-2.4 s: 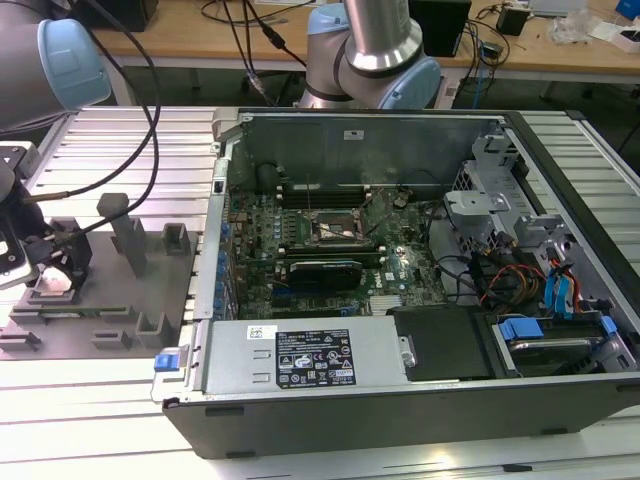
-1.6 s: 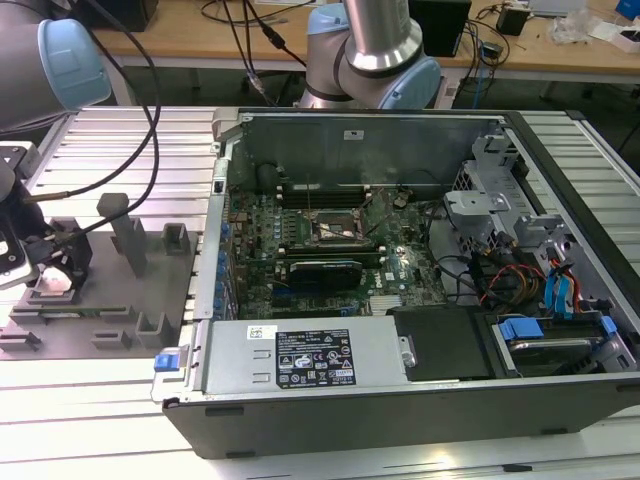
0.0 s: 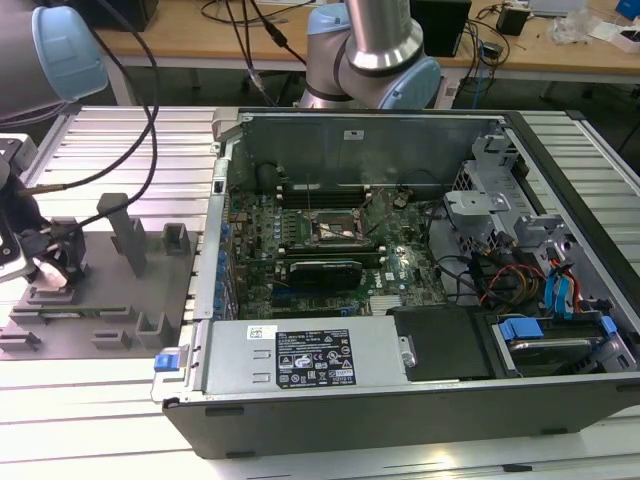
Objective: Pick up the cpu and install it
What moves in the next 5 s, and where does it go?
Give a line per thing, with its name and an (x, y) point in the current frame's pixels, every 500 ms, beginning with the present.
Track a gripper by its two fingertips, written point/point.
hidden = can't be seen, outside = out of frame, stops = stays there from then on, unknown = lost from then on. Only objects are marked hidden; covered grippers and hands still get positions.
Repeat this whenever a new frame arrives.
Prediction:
square silver CPU: (51, 277) (46, 272) (42, 268) (37, 263) (34, 260) (31, 256) (28, 253) (24, 249) (21, 245) (17, 240) (14, 235)
gripper: (79, 281)/(45, 282) (75, 277)/(41, 277) (72, 272)/(38, 273) (69, 267)/(33, 267) (65, 262)/(29, 262) (62, 258)/(26, 258) (61, 256)/(24, 256) (59, 253)/(22, 253) (56, 248)/(18, 248) (53, 245)/(15, 245) (51, 241)/(13, 242)

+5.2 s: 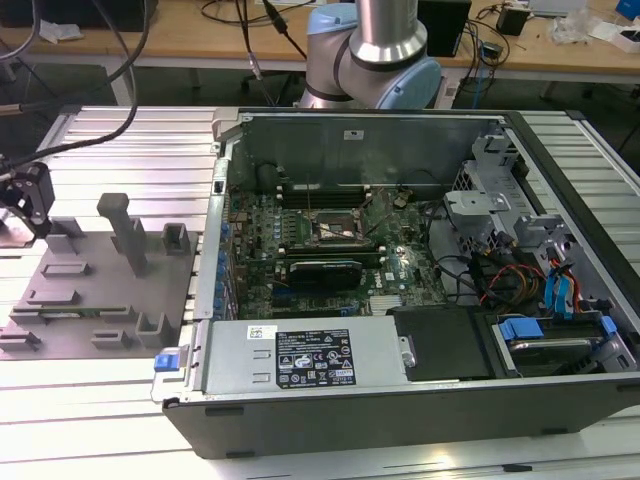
square silver CPU: (13, 233) (9, 227) (4, 219) (1, 213) hidden hidden hidden hidden hidden hidden hidden
gripper: (50, 239)/(11, 239) (46, 233)/(7, 233) (41, 226)/(1, 226) (36, 217)/outside (29, 207)/outside (22, 198)/outside (14, 186)/outside (6, 174)/outside outside stops

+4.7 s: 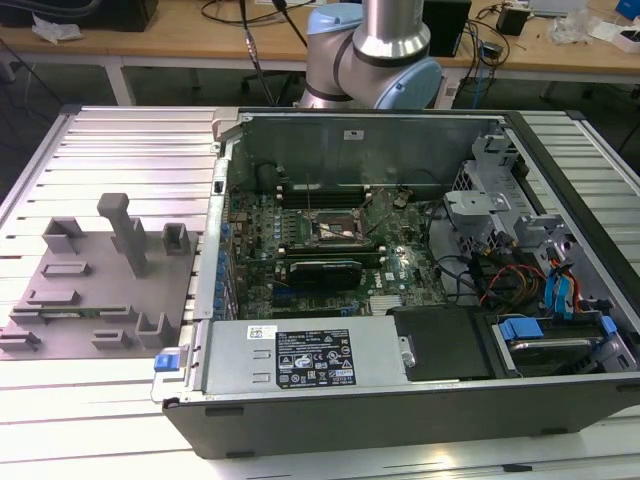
square silver CPU: hidden hidden hidden hidden hidden hidden (7, 143) (12, 143) (19, 143) (30, 143) (41, 143)
gripper: outside (2, 154)/outside (8, 154)/outside (15, 154)/outside (23, 154)/outside (32, 154)/outside (45, 154)/outside (53, 154)/(6, 153) (62, 153)/(15, 153) (73, 153)/(26, 153) (83, 153)/(36, 153)

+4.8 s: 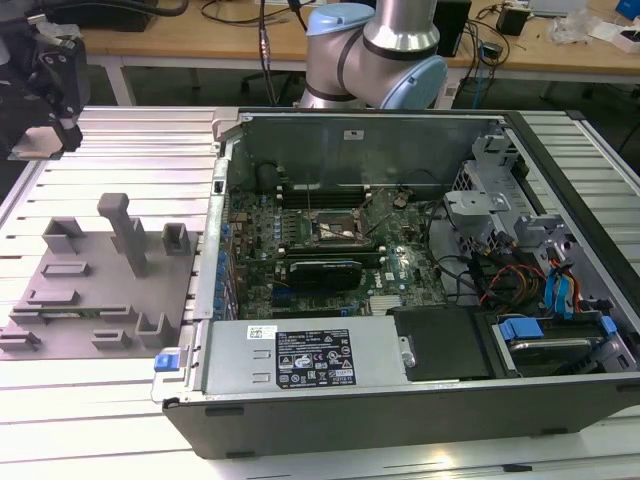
square silver CPU: (37, 143) (48, 143) (58, 143) (70, 143) (84, 143) (101, 143) (118, 143) (134, 143) (151, 143) (167, 143) (184, 143)
gripper: (78, 153)/(32, 153) (90, 153)/(43, 153) (97, 153)/(50, 153) (109, 153)/(63, 153) (120, 153)/(74, 153) (134, 153)/(88, 152) (153, 152)/(107, 152) (168, 152)/(123, 152) (181, 152)/(136, 152) (197, 152)/(152, 152) (213, 152)/(168, 151)

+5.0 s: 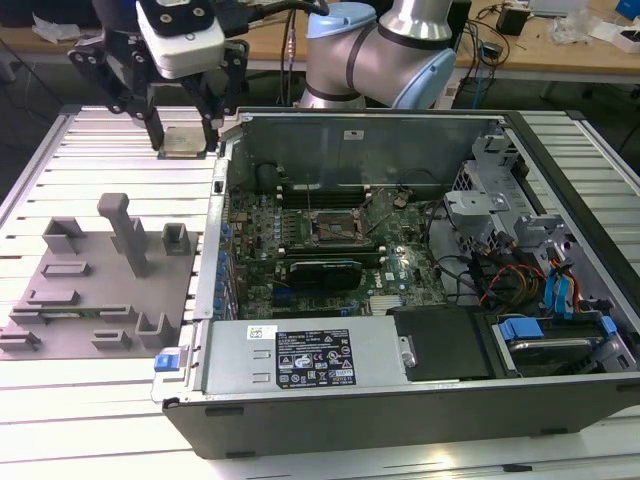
square silver CPU: (184, 143) (203, 143) (223, 143) (244, 143) (265, 143) (277, 144) (285, 148) (298, 155) (305, 161) (307, 167) (309, 172)
gripper: (213, 152)/(168, 151) (228, 152)/(183, 151) (245, 151)/(201, 151) (263, 151)/(219, 151) (285, 151)/(242, 151) (300, 151)/(257, 150) (306, 155)/(264, 155) (321, 161)/(279, 159) (327, 169)/(286, 167) (328, 174)/(288, 173) (329, 179)/(290, 179)

